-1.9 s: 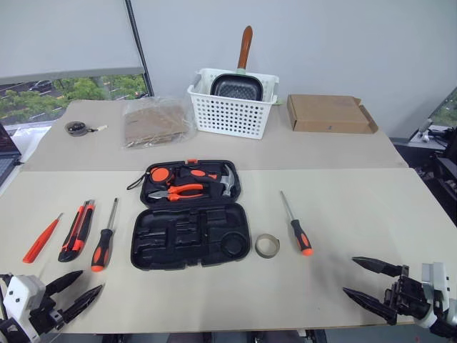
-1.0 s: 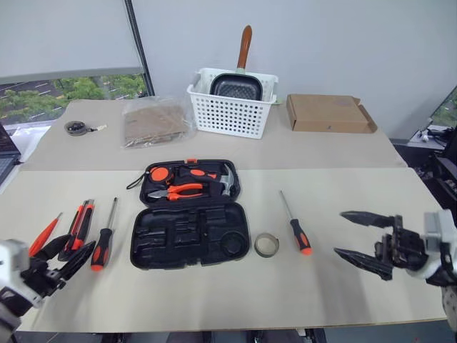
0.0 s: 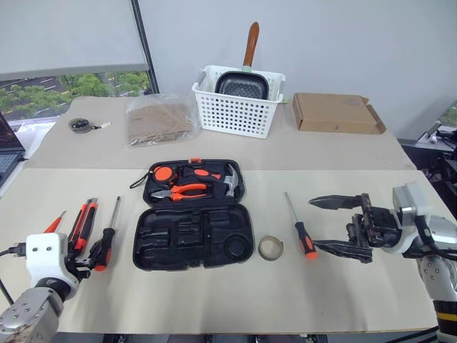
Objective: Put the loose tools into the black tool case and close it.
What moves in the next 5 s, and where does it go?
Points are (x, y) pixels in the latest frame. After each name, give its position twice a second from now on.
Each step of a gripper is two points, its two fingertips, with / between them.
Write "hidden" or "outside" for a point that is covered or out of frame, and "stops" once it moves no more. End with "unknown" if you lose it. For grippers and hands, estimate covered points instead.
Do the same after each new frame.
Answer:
black and orange screwdriver: (108, 239) (109, 239) (110, 239) (130, 205) (166, 196) (180, 208) (179, 213) (182, 215) (184, 218) (180, 218) (179, 214)
left gripper: (76, 243)/(103, 239) (91, 242)/(119, 240) (101, 240)/(119, 239) (135, 199)/(145, 204) (168, 189)/(173, 197) (176, 204)/(178, 212) (174, 209)/(175, 218) (178, 212)/(179, 222) (180, 215)/(181, 223) (177, 216)/(179, 225) (170, 204)/(173, 212)
right gripper: (308, 202)/(311, 242) (307, 203)/(309, 244) (304, 204)/(308, 246) (306, 201)/(306, 240) (315, 200)/(309, 236) (320, 200)/(312, 237) stops

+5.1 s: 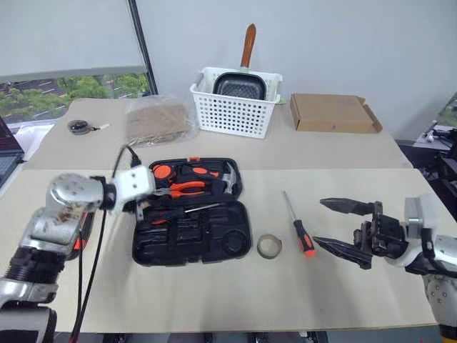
black tool case: (193, 212) (193, 212) (194, 212) (194, 212) (193, 212) (192, 212) (189, 213) (184, 215) stops
black and orange screwdriver: (179, 213) (179, 213) (181, 213) (181, 213) (180, 213) (179, 214) (175, 216) (171, 217) stops
black and orange screwdriver: (301, 228) (299, 228) (301, 229) (301, 229) (301, 229) (301, 227) (291, 215) (246, 195) (215, 209) (208, 219) (204, 222)
orange voltage tester pen: hidden (44, 239) (48, 237) hidden hidden hidden hidden hidden (33, 245) stops
orange and black utility knife: (80, 230) (80, 230) (82, 229) (82, 229) (81, 230) (79, 231) (76, 233) hidden (69, 236) stops
left gripper: (169, 201)/(171, 209) (174, 197)/(177, 203) (185, 209)/(188, 214) (187, 211)/(189, 225) (186, 210)/(188, 239) (184, 207)/(185, 249) (177, 209)/(180, 250) (142, 216)/(153, 251) (105, 225)/(124, 258) (85, 227)/(106, 257) (90, 222)/(110, 252)
right gripper: (319, 201)/(313, 237) (318, 203)/(311, 238) (317, 202)/(309, 238) (318, 209)/(307, 241) (320, 222)/(303, 245) (317, 232)/(298, 246) (297, 217)/(291, 223) (251, 191)/(248, 202) (223, 202)/(220, 213) (216, 208)/(217, 222) (208, 185)/(206, 208)

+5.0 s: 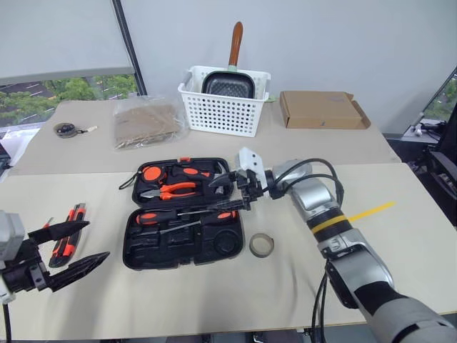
orange voltage tester pen: (31, 245) hidden hidden hidden hidden (30, 245) (29, 246) (29, 245) (53, 184) (166, 220) (163, 229)
left gripper: (90, 222)/(110, 252) (98, 215)/(117, 247) (100, 214)/(119, 245) (101, 213)/(120, 244) (70, 215)/(96, 235) (24, 221)/(58, 226) (21, 234)/(51, 236) (26, 242)/(36, 243) (51, 177)/(60, 182) (161, 217)/(163, 226) (158, 226)/(160, 234)
right gripper: (208, 185)/(206, 208) (201, 217)/(201, 222) (196, 218)/(197, 222) (191, 212)/(193, 216) (201, 202)/(202, 211) (217, 179)/(216, 198) (237, 170)/(238, 198) (249, 163)/(251, 197) (248, 159)/(250, 194) (258, 169)/(258, 202) (258, 172)/(258, 206)

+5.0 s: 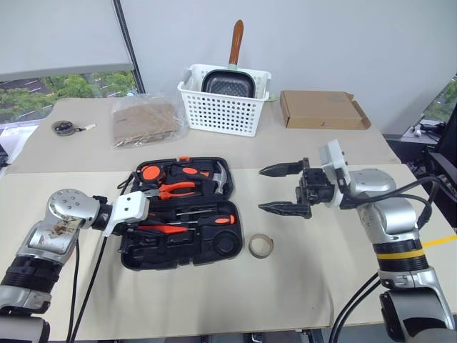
orange and black utility knife: (66, 235) (66, 235) (67, 234) (69, 233) (69, 232) (69, 232) (69, 232) (70, 232) (84, 215) (124, 210) (163, 240)
left gripper: (158, 226)/(160, 234) (157, 228)/(159, 235) (158, 220)/(160, 228) (158, 208)/(163, 216) (164, 212)/(168, 216) (162, 212)/(166, 217) (113, 207)/(129, 214) (50, 222)/(81, 227) (75, 218)/(96, 221) (118, 210)/(128, 220) (153, 233)/(156, 251)
right gripper: (258, 172)/(258, 206) (258, 169)/(257, 203) (257, 169)/(257, 203) (257, 170)/(256, 204) (256, 171)/(256, 204) (256, 170)/(255, 204) (253, 168)/(253, 202) (247, 167)/(249, 201) (246, 168)/(248, 202) (249, 168)/(250, 203) (252, 168)/(252, 203)

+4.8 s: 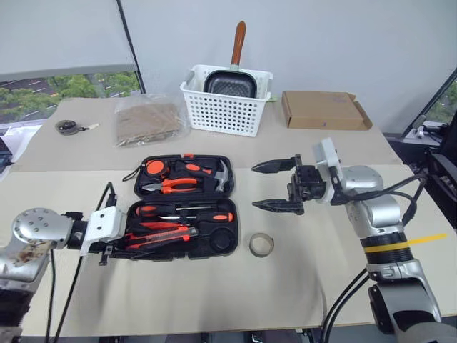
orange and black utility knife: (159, 238) (169, 242) stops
left gripper: (151, 232)/(155, 251) (155, 233)/(157, 252) (159, 215)/(172, 249) (178, 229)/(183, 244) (188, 237)/(190, 244) (190, 238)/(192, 244) (188, 233)/(190, 238) (181, 223)/(185, 243) (177, 222)/(177, 260) (176, 229)/(174, 272) (177, 230)/(175, 272)
right gripper: (251, 169)/(251, 204) (253, 168)/(253, 203) (255, 168)/(254, 203) (254, 169)/(254, 204) (254, 171)/(253, 205) (255, 172)/(255, 207) (261, 174)/(260, 208) (261, 206)/(263, 242) (259, 239)/(261, 262) (258, 251)/(258, 259) (257, 250)/(257, 257)

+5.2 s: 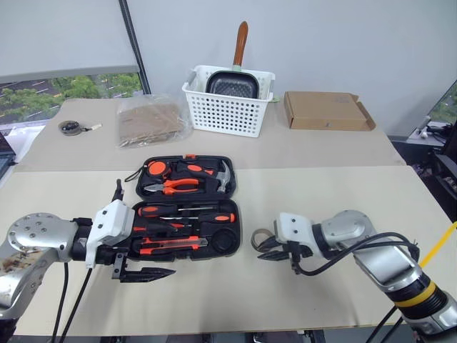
black and orange screwdriver: (171, 210) (171, 210) (171, 210) (171, 210) (171, 210) (171, 210) (169, 211) (166, 212) (165, 214) (169, 220) (169, 220)
orange voltage tester pen: (159, 227) (159, 227) (159, 227) (159, 227) (159, 227) (159, 227) (157, 228) (154, 229) (154, 231) (161, 239) (161, 239)
orange and black utility knife: (169, 245) (169, 245) (169, 245) (169, 245) (169, 245) (169, 245) (167, 246) (165, 247) (166, 250) (176, 257) (176, 257)
roll of tape: (264, 240) (264, 238) (265, 234) (257, 230) (244, 232) (230, 235) (223, 240) (220, 241) (221, 241) (230, 239) (230, 239)
left gripper: (178, 229)/(176, 272) (178, 227)/(177, 269) (179, 225)/(179, 267) (177, 224)/(178, 266) (170, 226)/(175, 267) (163, 227)/(171, 268) (148, 214)/(160, 246) (125, 192)/(143, 208) (112, 178)/(131, 184) (114, 188)/(130, 188) (120, 193)/(128, 195)
right gripper: (257, 248)/(257, 257) (257, 244)/(256, 252) (259, 242)/(258, 248) (253, 237)/(251, 243) (240, 238)/(240, 246) (228, 239)/(229, 250) (222, 225)/(225, 236) (224, 197)/(225, 204) (223, 179)/(224, 184) stops

